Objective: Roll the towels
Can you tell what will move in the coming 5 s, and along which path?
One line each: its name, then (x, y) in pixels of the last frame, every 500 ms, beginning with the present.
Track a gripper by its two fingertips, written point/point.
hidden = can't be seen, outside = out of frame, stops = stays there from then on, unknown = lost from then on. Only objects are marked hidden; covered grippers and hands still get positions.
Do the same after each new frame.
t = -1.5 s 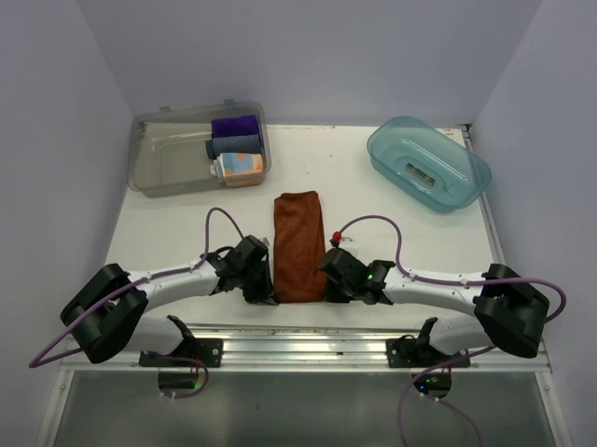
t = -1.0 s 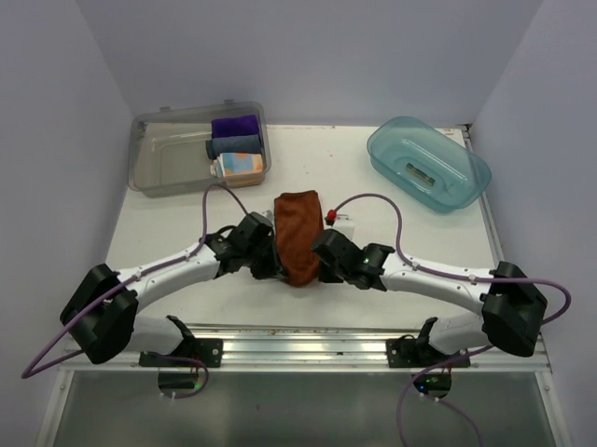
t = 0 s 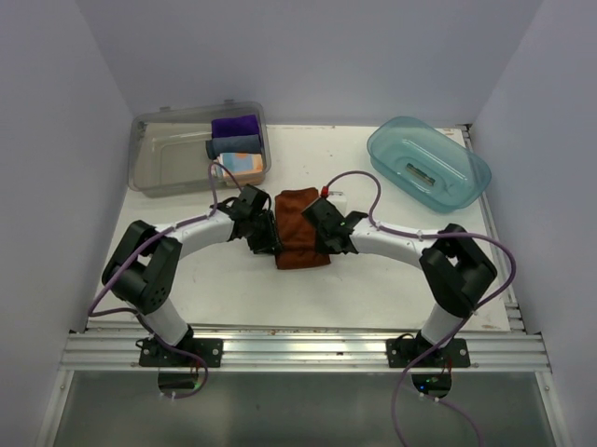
brown towel: (300, 229) (301, 229) (301, 228) (304, 234) (308, 245) (312, 255) (314, 261) stops
robot's left gripper: (274, 252)/(283, 248) (271, 241)/(279, 238) (277, 250)/(281, 249) (282, 253)/(285, 252) (280, 254)/(283, 252) (279, 243)/(283, 241) (283, 266)/(287, 265) (280, 243)/(285, 242) (244, 237)/(251, 235) (243, 257)/(256, 252) (256, 271)/(278, 263)
robot's right gripper: (322, 247)/(327, 247) (326, 240)/(329, 241) (316, 243)/(318, 243) (321, 245)/(322, 245) (311, 278)/(313, 278) (310, 269)/(314, 269) (313, 274)/(316, 274) (303, 274)/(313, 271) (286, 295)/(299, 282) (292, 287)/(293, 287) (289, 288)/(290, 287)

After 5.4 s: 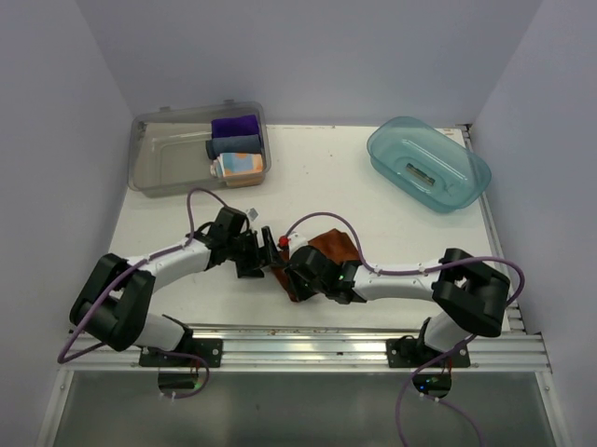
robot's left gripper: (265, 274)/(285, 265) (280, 268)/(281, 267) (280, 268)/(281, 267) (280, 268)/(282, 267) (280, 268)/(281, 267) (273, 264)/(282, 259) (257, 253)/(268, 246) (270, 257)/(279, 251) (281, 259)/(289, 255) (289, 253)/(297, 249) (296, 256)/(303, 252)
robot's right gripper: (289, 288)/(290, 288) (284, 284)/(298, 275) (306, 283)/(306, 283) (279, 279)/(296, 269) (279, 286)/(292, 275) (284, 278)/(285, 278) (282, 276)/(282, 276) (288, 275)/(289, 275) (292, 275)/(292, 275) (294, 275)/(295, 275) (296, 274)/(303, 277)

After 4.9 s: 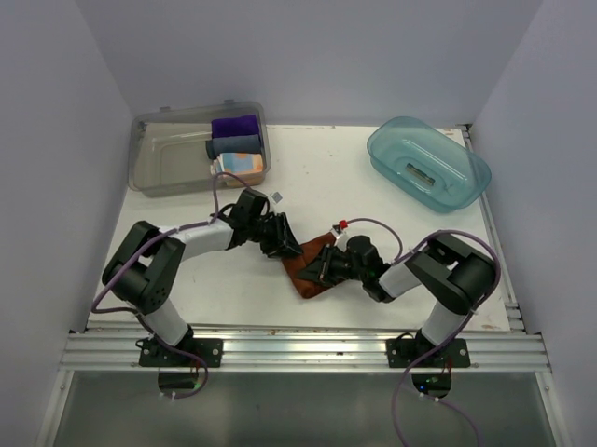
brown towel: (319, 264) (320, 264) (321, 264) (321, 264) (321, 264) (321, 264) (321, 264) (316, 265) (300, 272) stops
robot's left gripper: (295, 255)/(303, 252) (297, 256)/(304, 253) (297, 256)/(304, 253) (298, 256)/(305, 253) (299, 256)/(305, 253) (299, 256)/(305, 253) (299, 256)/(305, 253) (284, 241)/(292, 237) (260, 249)/(280, 240) (261, 272)/(283, 263) (274, 275)/(292, 267)
robot's right gripper: (296, 275)/(297, 276) (306, 263)/(311, 263) (312, 278)/(312, 278) (315, 277)/(315, 277) (315, 280)/(316, 280) (296, 286)/(309, 277) (299, 287)/(311, 279) (298, 284)/(299, 283) (288, 291)/(289, 290) stops

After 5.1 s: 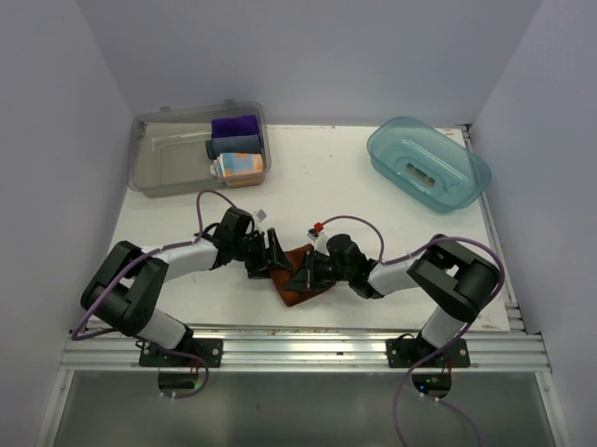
brown towel: (302, 275) (304, 276) (304, 274) (306, 268) (308, 264) (308, 263) (305, 266) stops
robot's left gripper: (276, 274)/(292, 267) (279, 272)/(287, 269) (279, 272)/(287, 268) (279, 271)/(287, 267) (273, 270)/(294, 260) (271, 256)/(293, 246) (272, 263)/(293, 253) (276, 266)/(294, 257) (283, 263)/(293, 257) stops
robot's right gripper: (284, 288)/(285, 288) (286, 284)/(295, 283) (267, 295)/(282, 284) (284, 297)/(299, 282) (301, 284)/(302, 284) (303, 282)/(304, 281) (297, 282)/(298, 282) (297, 283)/(297, 283) (302, 275)/(314, 275) (279, 279)/(297, 268) (291, 284)/(307, 271)

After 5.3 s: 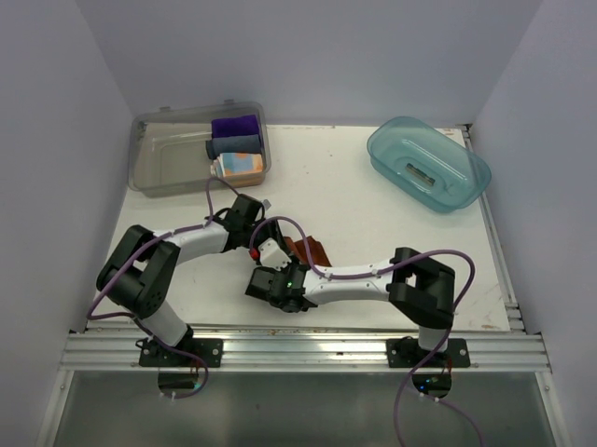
brown towel: (303, 264) (303, 262) (299, 262) (296, 269) (294, 272) (294, 271) (293, 269) (292, 268) (290, 269) stops
robot's left gripper: (281, 262)/(293, 257) (275, 264)/(296, 254) (269, 265)/(293, 255) (272, 269)/(292, 261) (278, 270)/(288, 265) (277, 269)/(287, 265) (275, 270)/(286, 265) (263, 266)/(285, 255) (268, 266)/(287, 256) (276, 269)/(288, 262) (276, 268)/(287, 262)
robot's right gripper: (293, 283)/(306, 273) (299, 280)/(301, 278) (293, 279)/(295, 278) (290, 285)/(291, 285) (288, 285)/(299, 285) (269, 285)/(291, 272) (286, 288)/(293, 283) (291, 285)/(294, 283) (288, 283)/(290, 282) (286, 286)/(291, 286) (280, 274)/(303, 268)

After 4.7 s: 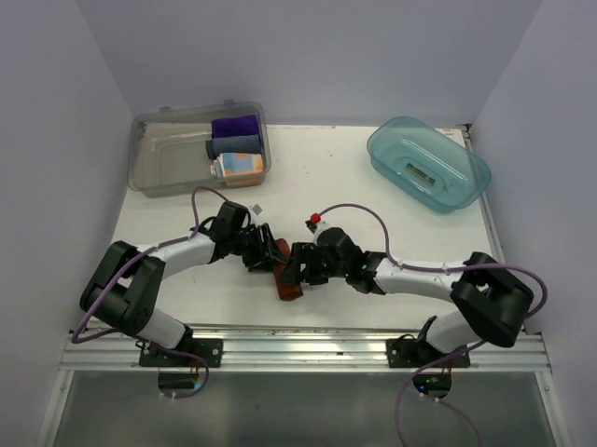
brown towel: (286, 270) (286, 270) (286, 269) (287, 265) (284, 267) (282, 268) (278, 269) (278, 269) (279, 263) (276, 235) (211, 145)
robot's left gripper: (276, 268)/(287, 262) (276, 268)/(287, 262) (275, 268)/(286, 262) (270, 270)/(287, 260) (268, 271)/(289, 259) (268, 271)/(289, 259) (270, 269)/(288, 259) (272, 269)/(286, 261) (277, 261)/(283, 257) (274, 238)/(280, 234) (210, 147)/(214, 139)
robot's right gripper: (279, 280)/(297, 278) (267, 287)/(288, 274) (279, 292)/(294, 278) (289, 284)/(294, 281) (285, 284)/(291, 281) (283, 286)/(288, 284) (281, 285)/(286, 284) (279, 285)/(284, 285) (285, 284)/(307, 280) (330, 268)/(355, 266) (336, 274)/(364, 271)

